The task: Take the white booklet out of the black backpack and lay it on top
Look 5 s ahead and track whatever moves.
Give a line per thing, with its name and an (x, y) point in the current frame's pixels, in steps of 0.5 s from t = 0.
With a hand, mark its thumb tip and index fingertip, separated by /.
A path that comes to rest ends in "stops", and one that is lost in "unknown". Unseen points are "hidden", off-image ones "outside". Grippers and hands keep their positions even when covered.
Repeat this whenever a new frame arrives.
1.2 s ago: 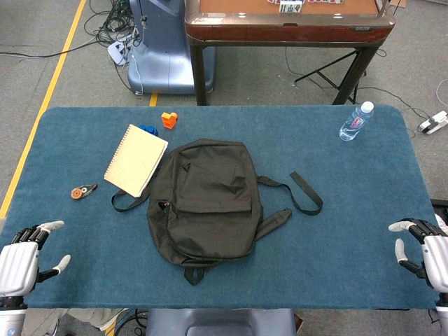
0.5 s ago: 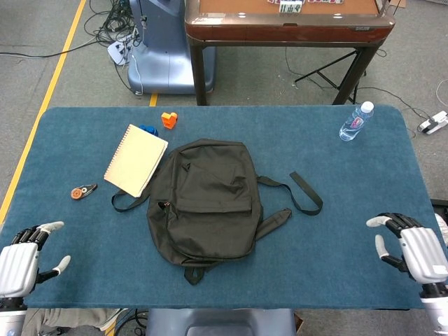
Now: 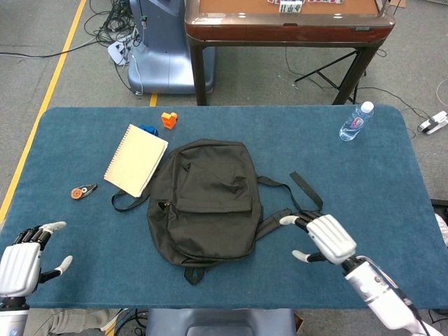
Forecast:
left robot hand: (71, 257)/(65, 223) (73, 255)/(67, 223) (73, 255)/(69, 223) (71, 255)/(66, 222) (79, 251)/(75, 218) (121, 242)/(125, 213) (185, 248)/(200, 224) (201, 247)/(214, 224) (204, 243)/(218, 218) (207, 238)/(219, 215) (205, 227)/(213, 212)
right robot hand: (293, 252)/(281, 221) (253, 260)/(235, 223) (233, 263)/(212, 221) (223, 245)/(207, 212) (224, 224)/(214, 215) (227, 198)/(221, 190) (230, 176)/(226, 169) (234, 176)/(229, 168) (236, 176)/(231, 169) (239, 176)/(233, 169) (240, 177)/(235, 170)

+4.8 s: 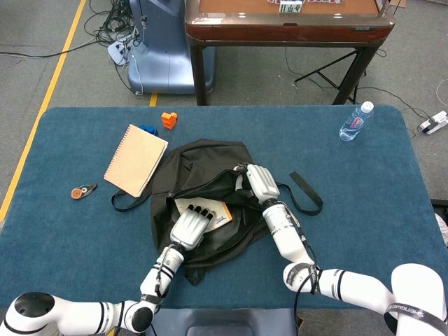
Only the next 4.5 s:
white booklet with yellow spine: (202, 209) (200, 206) (200, 201) (203, 196) (197, 191) (176, 178) (149, 154) (181, 190) (190, 209) (190, 209)
left robot hand: (205, 232)/(215, 213) (202, 221)/(210, 209) (199, 213)/(205, 202) (198, 205)/(201, 193) (184, 197)/(183, 185) (155, 183)/(154, 167) (148, 165)/(146, 151) (190, 196)/(185, 170) (179, 192)/(171, 163) (119, 205)/(115, 171)
right robot hand: (240, 176)/(234, 169) (240, 177)/(235, 170) (242, 175)/(237, 168) (247, 169)/(241, 162) (251, 169)/(246, 162) (249, 186)/(242, 176) (242, 230)/(225, 200) (251, 202)/(243, 168) (275, 189)/(268, 158) (326, 192)/(315, 178)

